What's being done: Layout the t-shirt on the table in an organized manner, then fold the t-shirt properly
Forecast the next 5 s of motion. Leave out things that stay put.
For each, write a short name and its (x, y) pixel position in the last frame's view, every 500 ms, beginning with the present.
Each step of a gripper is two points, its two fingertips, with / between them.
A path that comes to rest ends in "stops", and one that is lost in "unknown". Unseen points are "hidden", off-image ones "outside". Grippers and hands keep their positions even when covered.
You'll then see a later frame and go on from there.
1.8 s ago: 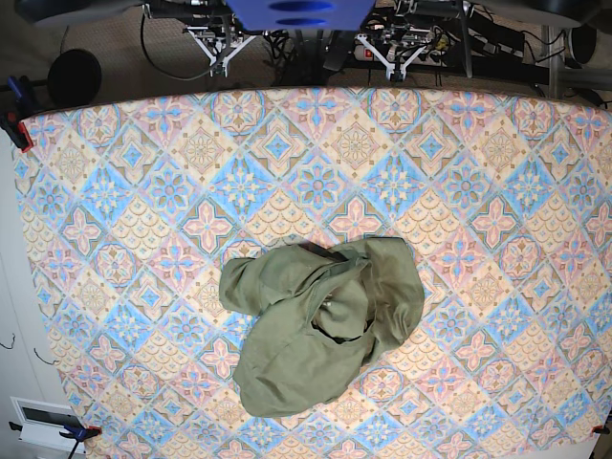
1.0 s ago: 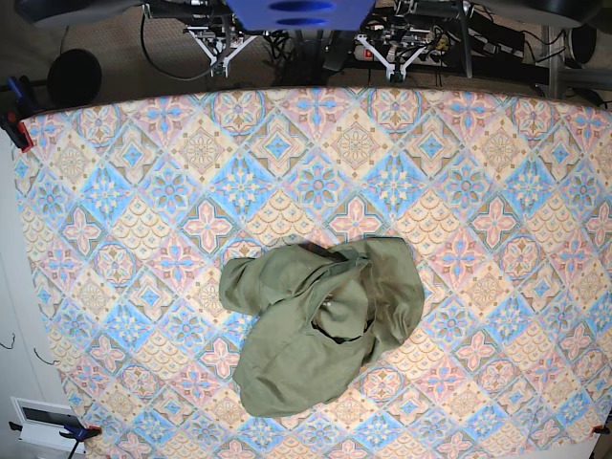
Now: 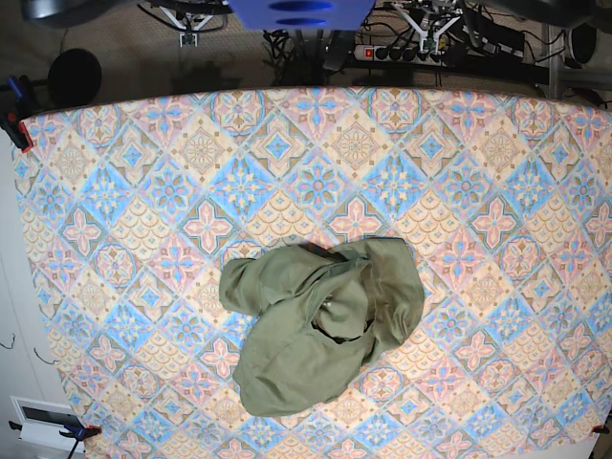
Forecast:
robot's left gripper: (426, 12)/(425, 12) (440, 12)/(439, 12) (434, 58)/(433, 57) (431, 113)/(430, 112) (423, 162)/(422, 162) (414, 185)/(413, 185) (415, 179)/(403, 179) (419, 173)/(407, 173) stops
robot's right gripper: (200, 5)/(200, 5) (136, 9)/(136, 9) (87, 65)/(87, 65) (146, 113)/(146, 113) (242, 196)/(242, 196) (285, 224)/(269, 235) (322, 250)/(310, 264) (359, 264)/(349, 279) (349, 271)/(339, 286) (352, 259)/(346, 275) (336, 257)/(331, 272)

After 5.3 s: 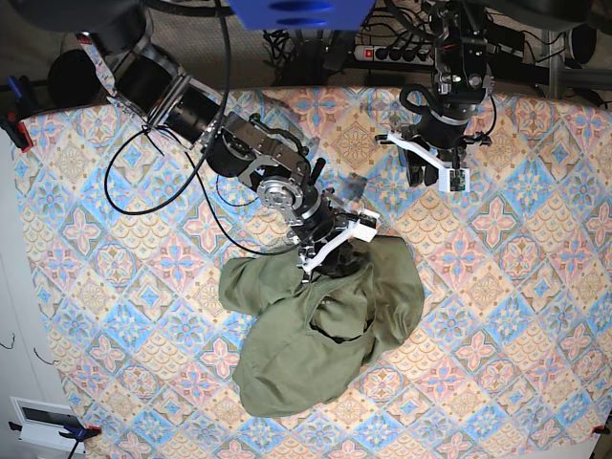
olive green t-shirt: (319, 319) (319, 319) (319, 319) (320, 319) (321, 320) (318, 322) (284, 324) (252, 309) stops
robot's left gripper: (419, 173)/(407, 173) (419, 173)/(407, 173) (419, 174)/(407, 174) (419, 173)/(407, 173) (419, 174)/(407, 174) (419, 174)/(407, 174) (424, 196)/(412, 196) (427, 215)/(402, 215) (401, 228)/(378, 227) (379, 221)/(356, 220) (357, 242)/(356, 242)
robot's right gripper: (333, 263)/(328, 278) (329, 277)/(325, 293) (342, 282)/(337, 297) (329, 265)/(323, 280) (318, 276)/(317, 278) (269, 320)/(267, 321) (149, 335)/(148, 335) (117, 305)/(116, 304) (117, 312)/(115, 311) stops

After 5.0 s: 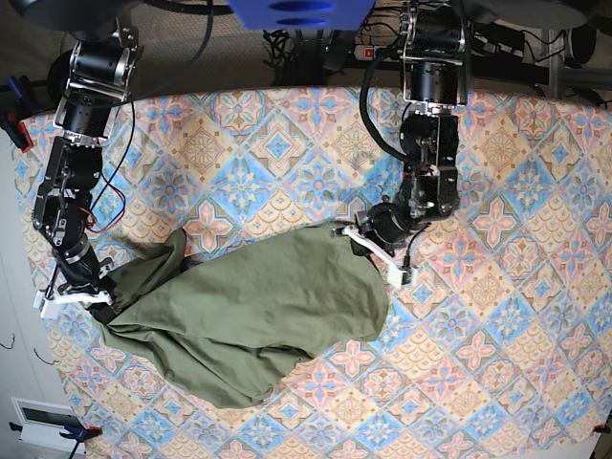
olive green t-shirt: (252, 311) (250, 316) (248, 308) (247, 308) (247, 308) (257, 305) (285, 297) (316, 288) (335, 282) stops
robot's left gripper: (357, 242)/(356, 242) (506, 273)/(505, 273) (470, 245)/(469, 246) (386, 221)/(369, 224) (363, 231)/(337, 240) (363, 228)/(362, 228) (480, 264)/(479, 264) (524, 265)/(523, 266) (520, 260)/(520, 260) stops
robot's right gripper: (118, 313)/(117, 311) (130, 295)/(129, 294) (153, 297)/(143, 286) (128, 290)/(115, 278) (130, 281)/(116, 269) (129, 282)/(115, 270) (161, 244)/(145, 232) (198, 220)/(181, 209) (222, 214)/(205, 204) (212, 222)/(194, 213) (208, 221)/(191, 211)

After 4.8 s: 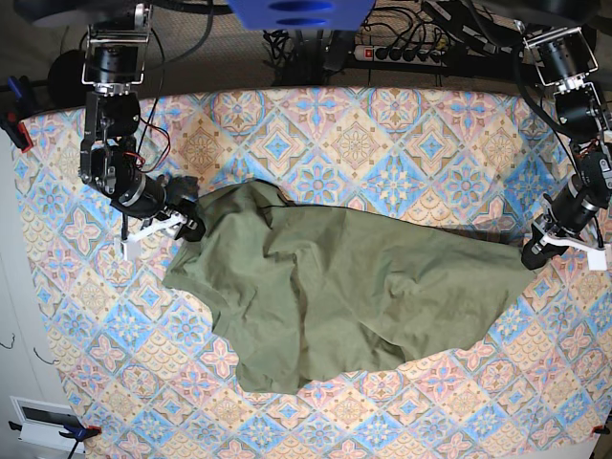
robot's left gripper: (520, 259)/(519, 259) (515, 258)/(515, 258) (514, 257)/(513, 258) (515, 241)/(514, 241) (497, 212)/(489, 220) (515, 183)/(494, 195) (534, 192)/(515, 208) (510, 217)/(491, 232) (539, 211)/(521, 226) (521, 216)/(499, 227) (544, 202)/(521, 213)
robot's right gripper: (207, 224)/(189, 214) (209, 216)/(197, 211) (146, 251)/(145, 250) (122, 288)/(122, 288) (123, 281)/(122, 281) (132, 220)/(129, 217) (161, 211)/(158, 209) (179, 212)/(175, 210) stops

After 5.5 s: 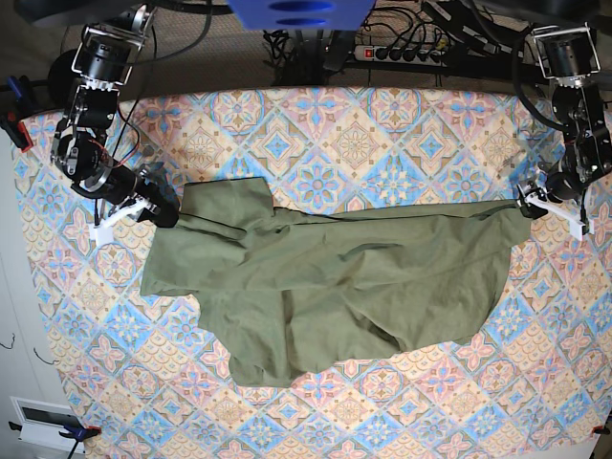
robot's left gripper: (541, 193)/(517, 203) (524, 199)/(504, 207) (546, 201)/(522, 211) (530, 201)/(505, 211) (513, 197)/(498, 199) (513, 194)/(503, 195) (536, 203)/(512, 208) (541, 211)/(517, 219) (505, 218)/(503, 219) (506, 291)/(506, 291) (494, 288)/(488, 292)

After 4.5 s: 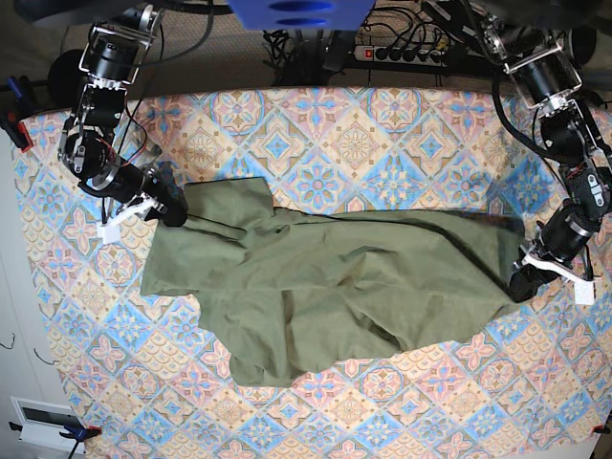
olive green t-shirt: (326, 282) (323, 282) (321, 282) (321, 282) (322, 282) (322, 282) (338, 277) (347, 272) (351, 267) stops
robot's left gripper: (506, 291)/(506, 291) (494, 288)/(488, 292) (511, 264)/(477, 282) (508, 252)/(475, 266) (507, 250)/(490, 258) (501, 248)/(500, 248) (548, 209)/(548, 210) (533, 166)/(533, 166) (541, 156)/(540, 156) (539, 146)/(539, 146) (539, 148)/(538, 148)
robot's right gripper: (189, 212)/(185, 210) (189, 215)/(185, 213) (190, 210)/(186, 208) (190, 211)/(187, 209) (190, 211)/(187, 209) (190, 211)/(187, 208) (190, 211)/(187, 208) (196, 199)/(192, 197) (218, 184)/(213, 183) (224, 163)/(218, 163) (187, 184)/(170, 183)

